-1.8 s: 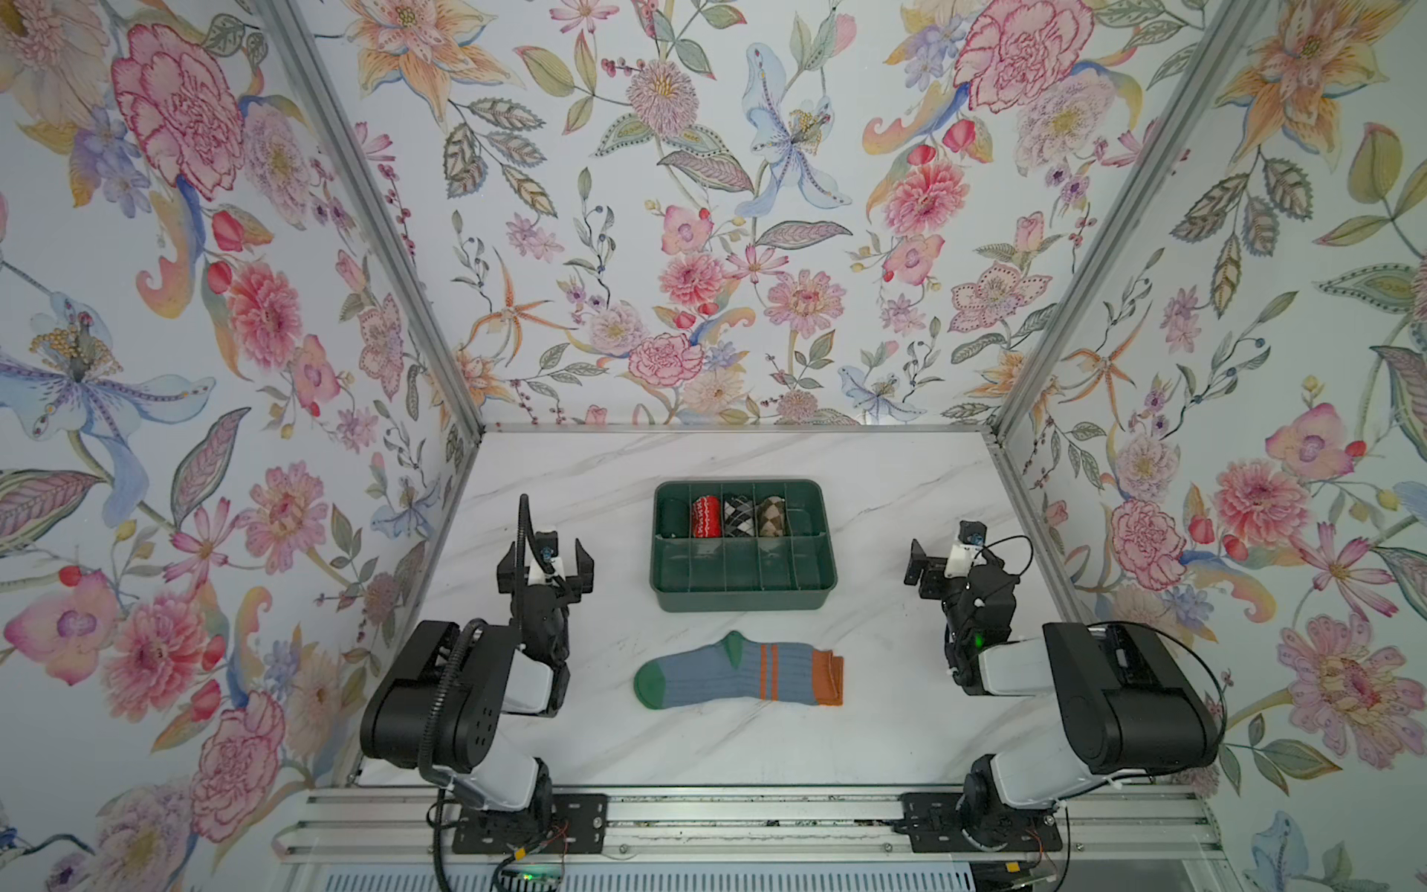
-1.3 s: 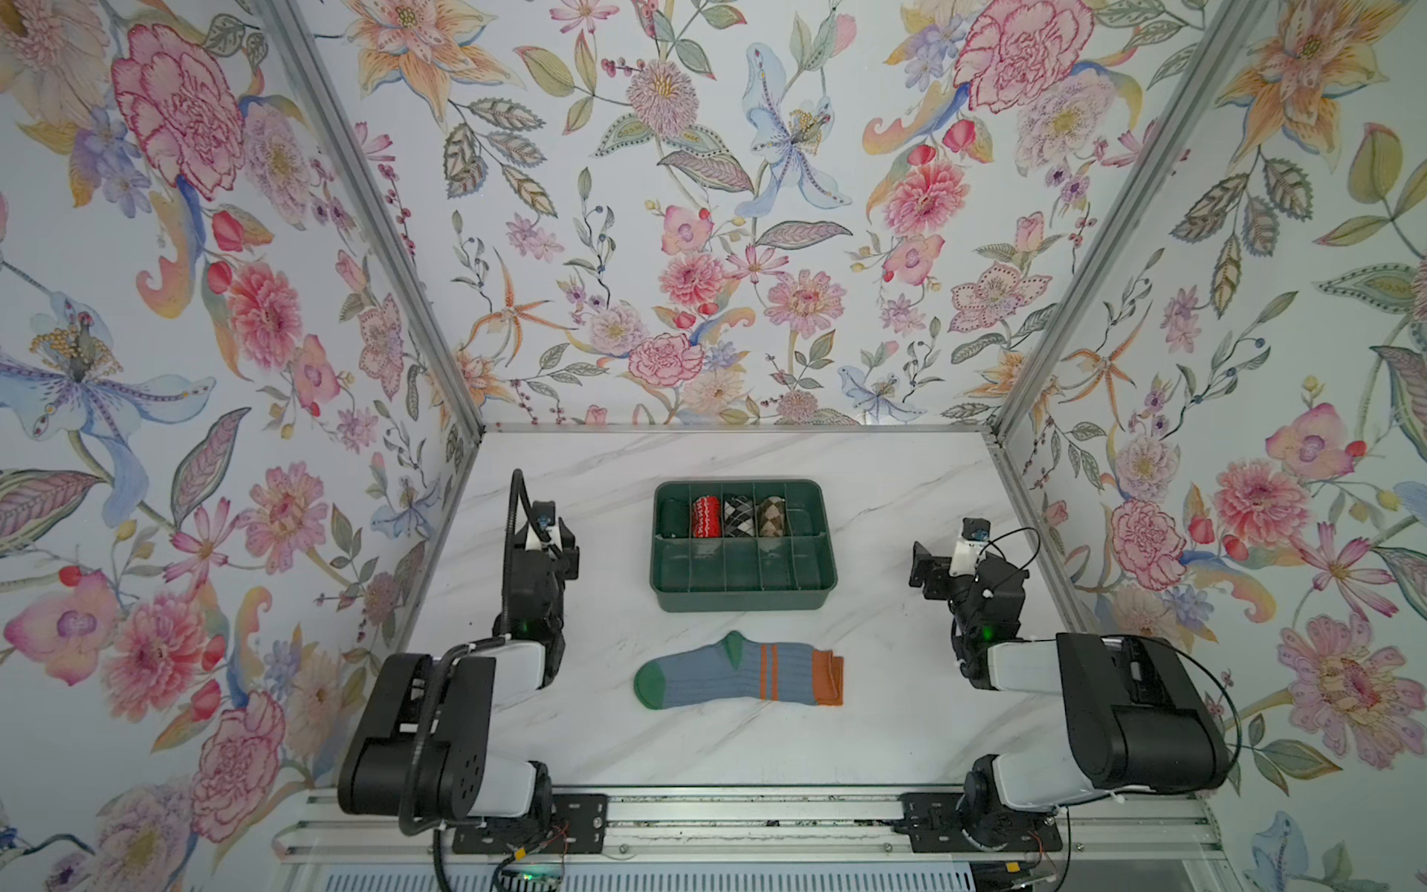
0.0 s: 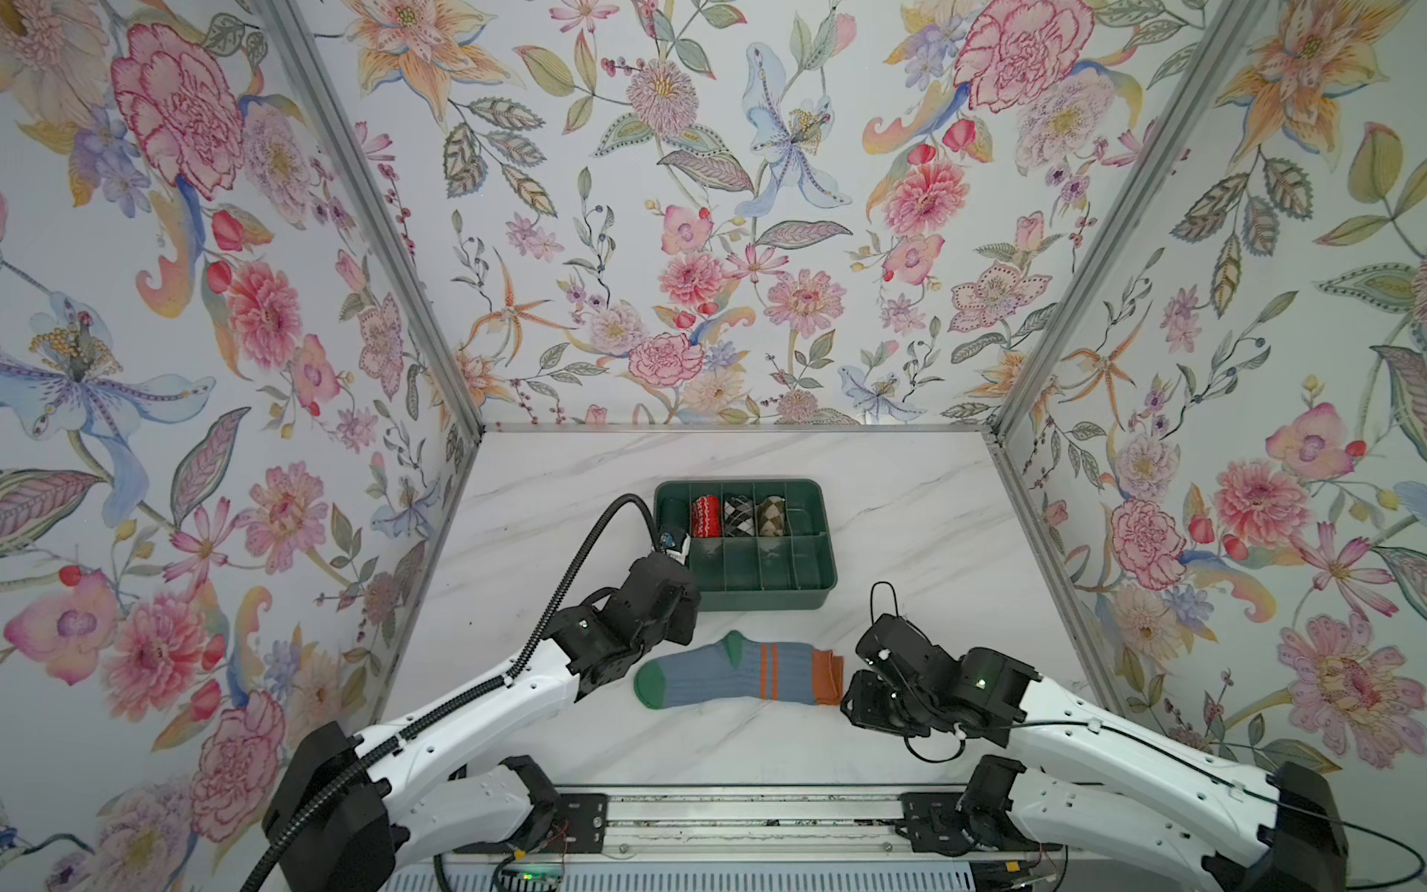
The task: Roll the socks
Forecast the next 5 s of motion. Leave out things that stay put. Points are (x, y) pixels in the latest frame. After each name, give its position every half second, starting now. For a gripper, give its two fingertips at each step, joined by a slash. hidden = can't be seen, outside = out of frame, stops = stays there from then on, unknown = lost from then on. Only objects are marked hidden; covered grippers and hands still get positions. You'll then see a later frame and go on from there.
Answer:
robot's right gripper: (842, 707)/(866, 712) (817, 689)/(841, 696) (820, 673)/(842, 681) (832, 672)/(854, 681) (833, 673)/(844, 678) (838, 679)/(843, 681) (839, 677)/(840, 677) (825, 661)/(825, 661) (793, 663)/(794, 663) (769, 669)/(769, 669) (769, 669)/(769, 669)

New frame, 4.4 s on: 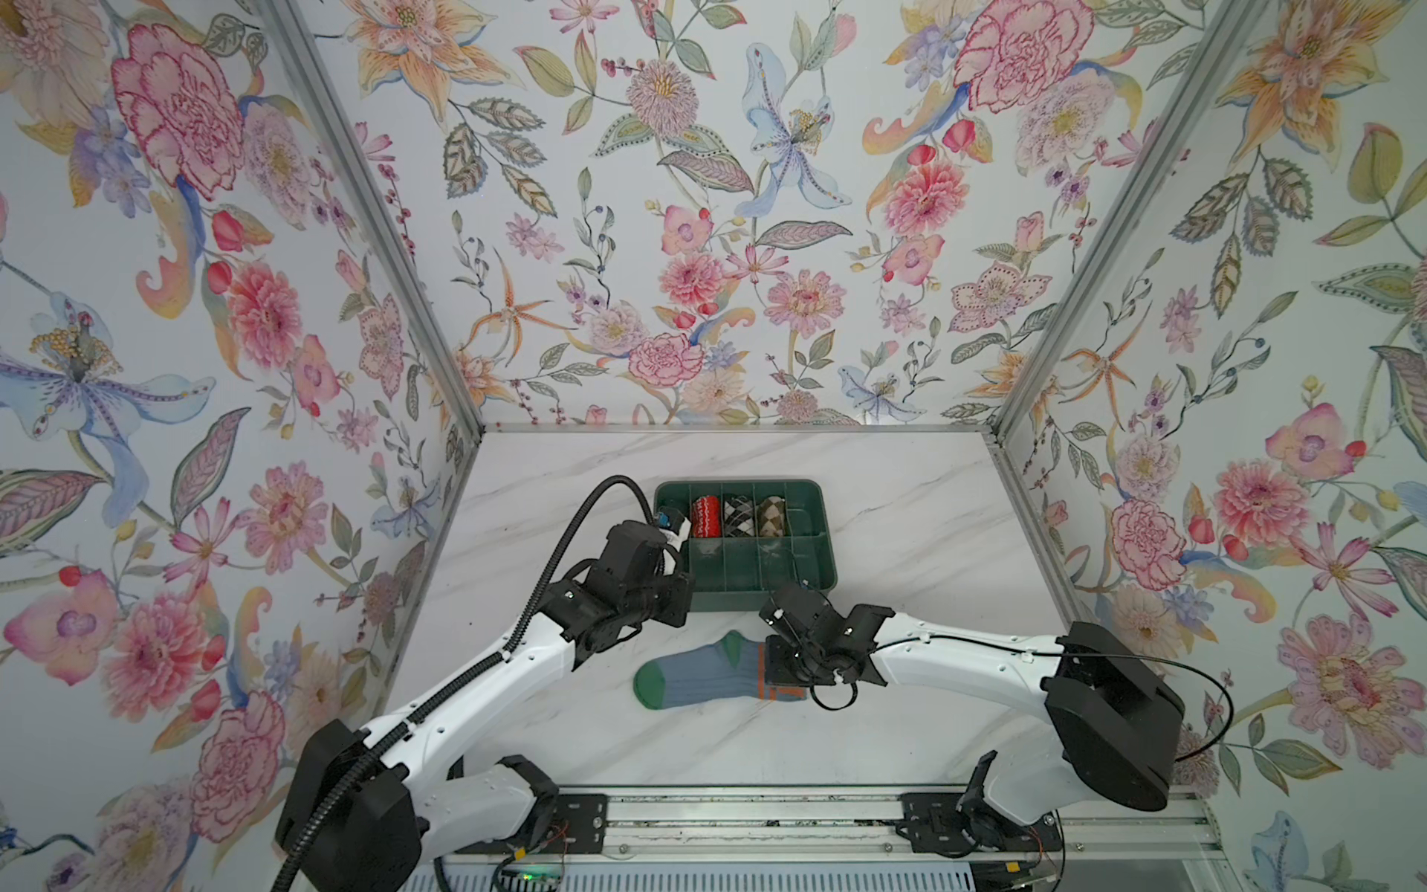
robot's left gripper: (688, 584)/(688, 585) (689, 586)/(689, 586) (689, 587)/(690, 587) (695, 592)/(696, 592) (759, 614)/(760, 615) (796, 655)/(797, 655) (799, 663)/(800, 664) (801, 667)/(802, 668) (796, 673)/(796, 673) stops
robot's right gripper: (774, 669)/(774, 669) (765, 669)/(766, 669) (767, 666)/(774, 668) (773, 636)/(785, 639) (840, 651)/(850, 656) (829, 670)/(839, 675) (825, 675)/(836, 680) (824, 676)/(836, 682) (817, 674)/(830, 681) (813, 672)/(825, 679) (805, 669)/(817, 676)

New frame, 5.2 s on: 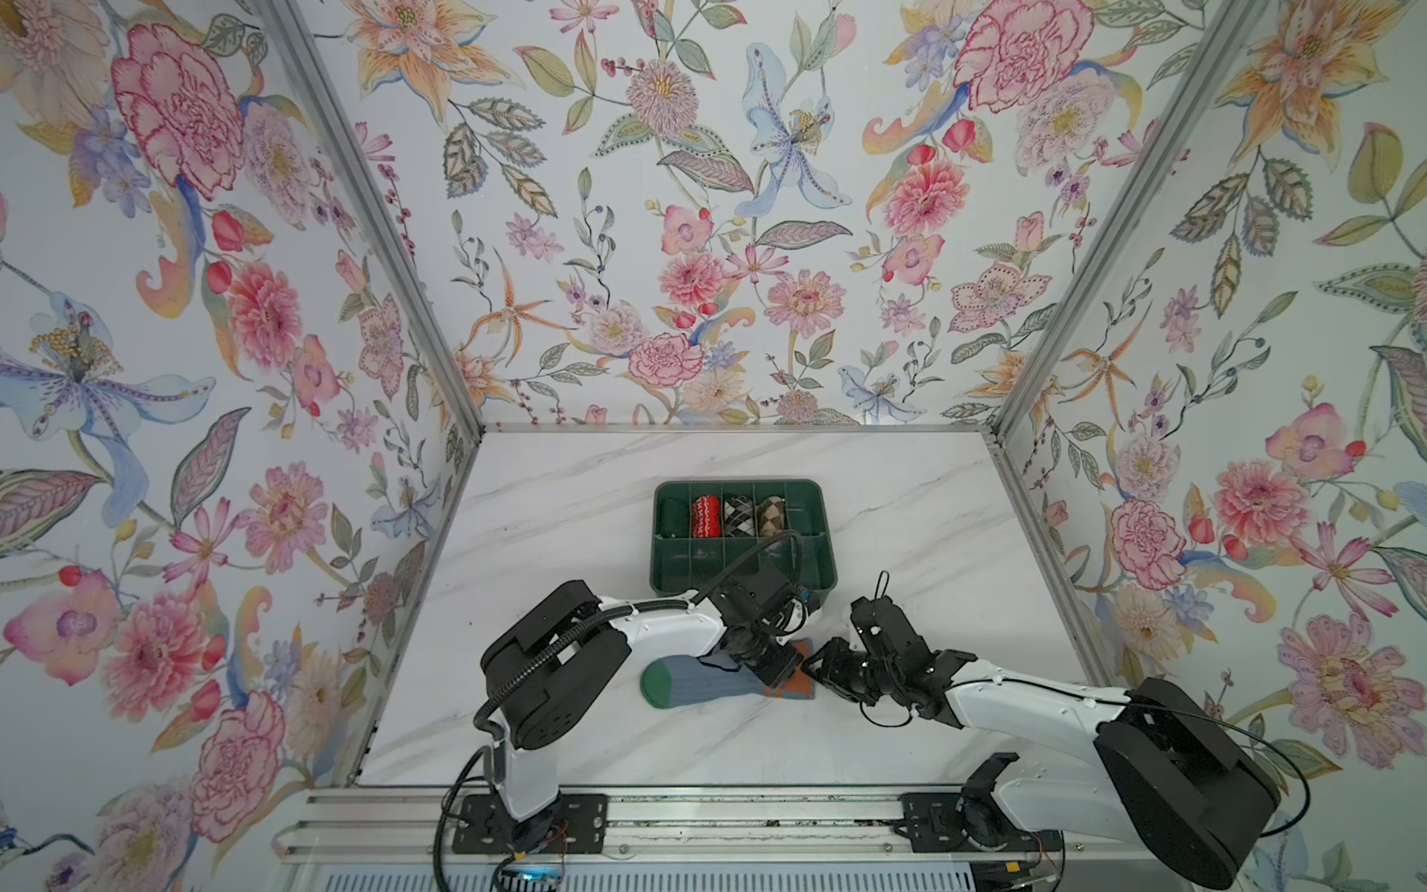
blue socks with green toes and orange cuffs: (729, 671) (730, 671) (734, 671) (735, 671) (745, 671) (768, 671) (778, 671) (774, 671) (767, 671) stops
robot's left gripper: (790, 672)/(791, 673) (791, 673)/(791, 673) (793, 673)/(793, 674) (793, 673)/(793, 673) (788, 671)/(788, 672) (763, 632)/(763, 632) (736, 669)/(737, 669) (740, 656)/(741, 656) (731, 652)/(732, 652) (717, 654)/(718, 655) (715, 656)/(715, 656)
robot's right gripper: (802, 667)/(814, 674) (800, 667)/(812, 675) (801, 672)/(812, 680) (801, 673)/(808, 679) (813, 675)/(815, 677) (841, 687)/(843, 688) (849, 672)/(852, 673) (844, 669)/(848, 670) (825, 667)/(828, 666) (809, 670)/(818, 669) (792, 671)/(813, 667)

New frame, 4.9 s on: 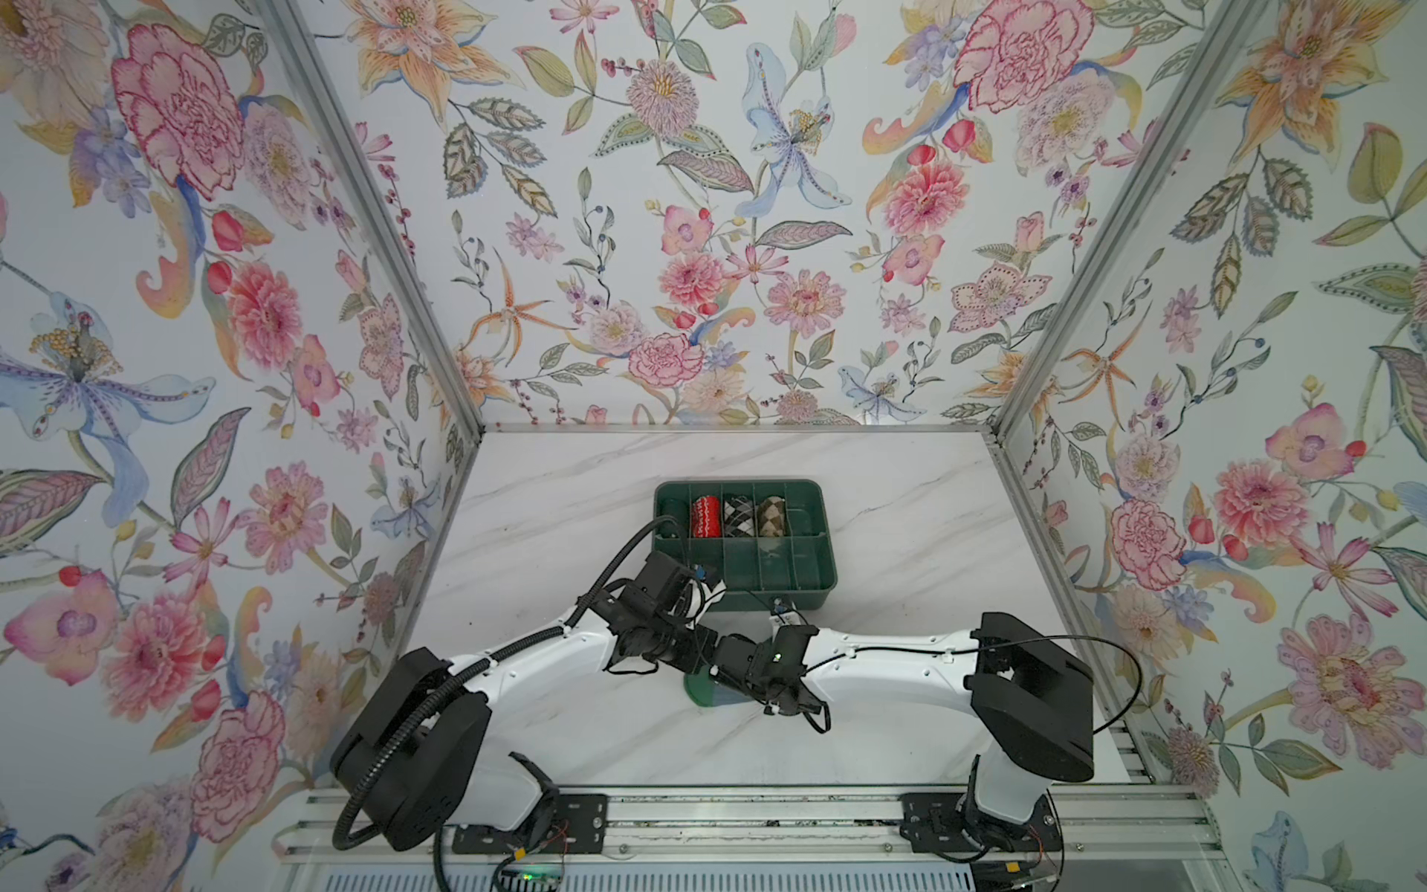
robot's left gripper: (715, 656)/(715, 656) (715, 656)/(715, 657) (717, 653)/(717, 654) (788, 632)/(792, 634) (823, 663)/(833, 669) (806, 655)/(827, 665) (808, 656)/(830, 666) (817, 664)/(826, 668) (825, 673)/(827, 673) (841, 660)/(843, 661) (828, 673)/(830, 674)
robot's right gripper: (794, 671)/(814, 668) (782, 671)/(804, 666) (775, 649)/(805, 646) (877, 643)/(903, 652) (900, 651)/(929, 664) (887, 655)/(917, 667) (880, 653)/(910, 664) (880, 649)/(910, 661) (878, 657)/(907, 668) (873, 661)/(898, 671) (870, 666)/(888, 673)

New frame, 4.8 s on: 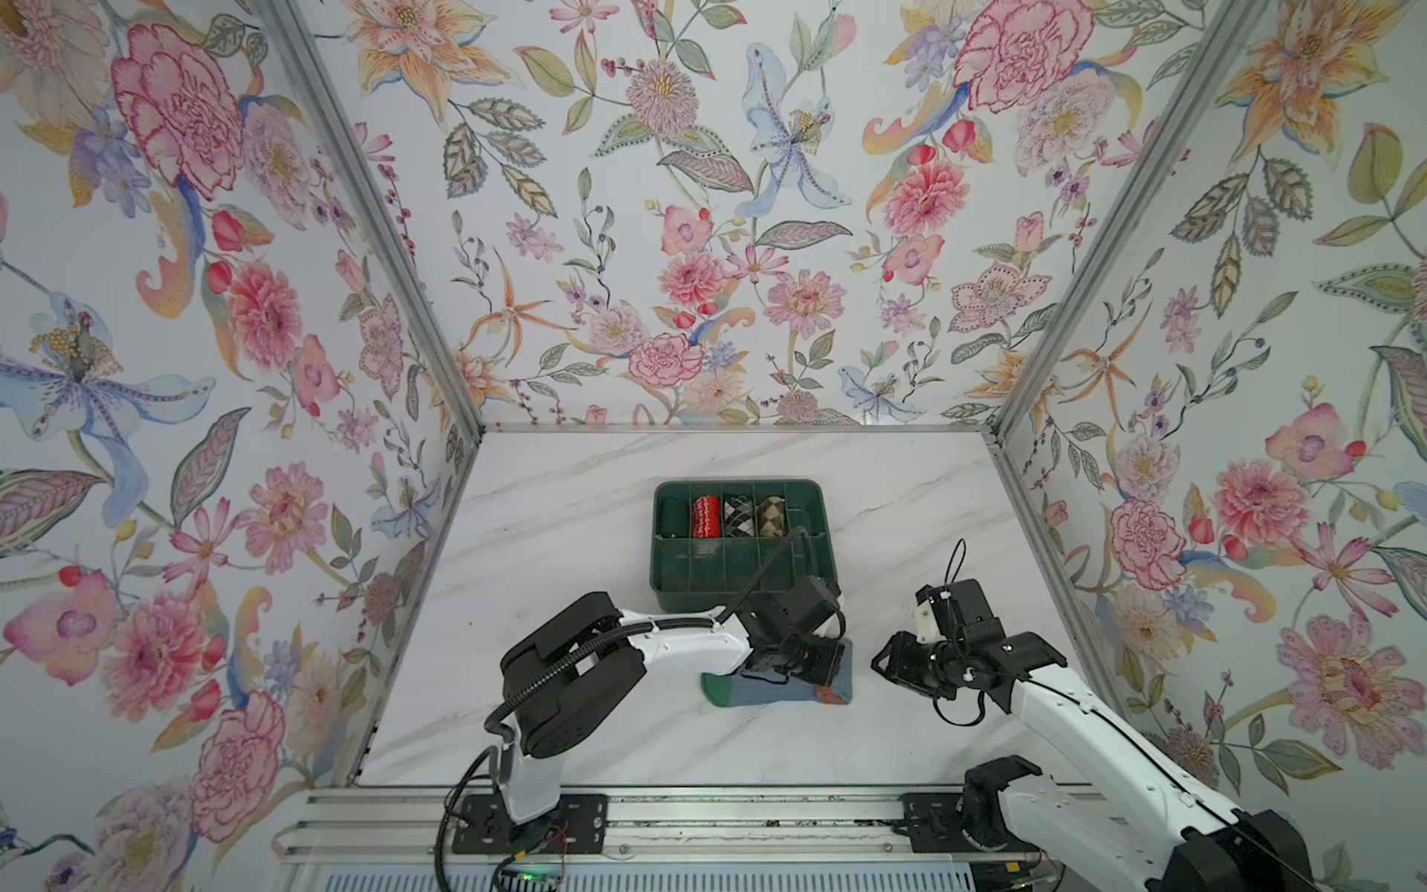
robot's right gripper: (872, 664)/(891, 672) (863, 670)/(880, 677) (849, 676)/(863, 684) (848, 677)/(862, 686) (848, 676)/(861, 684) (846, 677)/(858, 684) (840, 674)/(848, 679) (838, 678)/(845, 682) (837, 683)/(844, 687) stops

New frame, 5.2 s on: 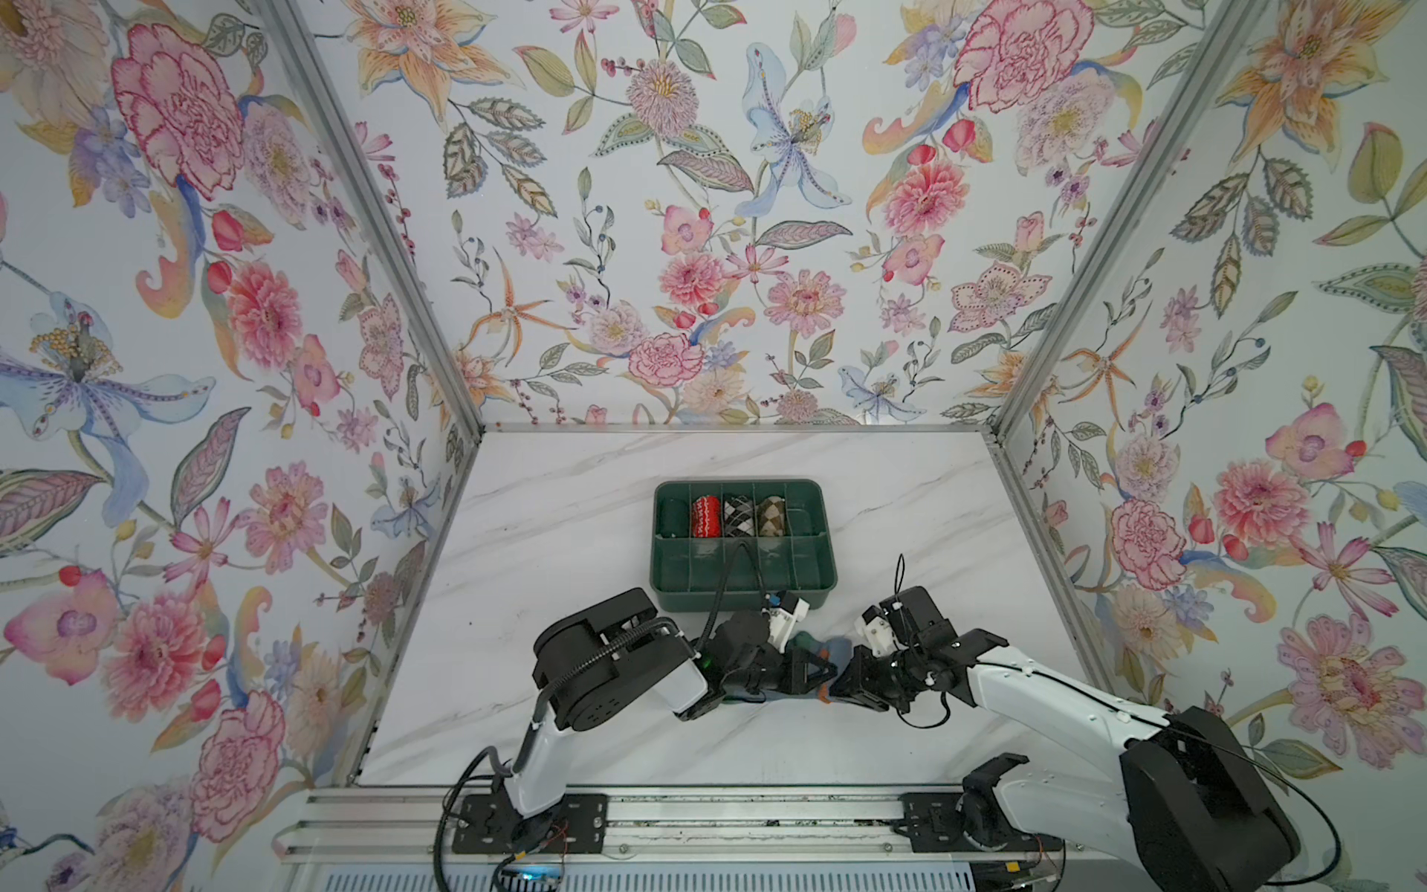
robot's left gripper: (831, 671)/(836, 672) (822, 670)/(832, 671) (813, 657)/(821, 658) (792, 644)/(792, 644) (759, 662)/(759, 662) (742, 673)/(743, 673) (722, 672)/(722, 672) (734, 663)/(734, 663) (736, 664)/(736, 664) (716, 660)/(716, 660) (709, 661)/(709, 661)
robot's right gripper: (830, 692)/(835, 695) (827, 691)/(832, 693) (824, 687)/(831, 691) (831, 665)/(844, 671) (812, 657)/(836, 659) (806, 664)/(831, 661) (814, 665)/(837, 663) (818, 665)/(833, 664) (832, 668)/(833, 668) (856, 656)/(857, 657) (860, 657)/(875, 661)

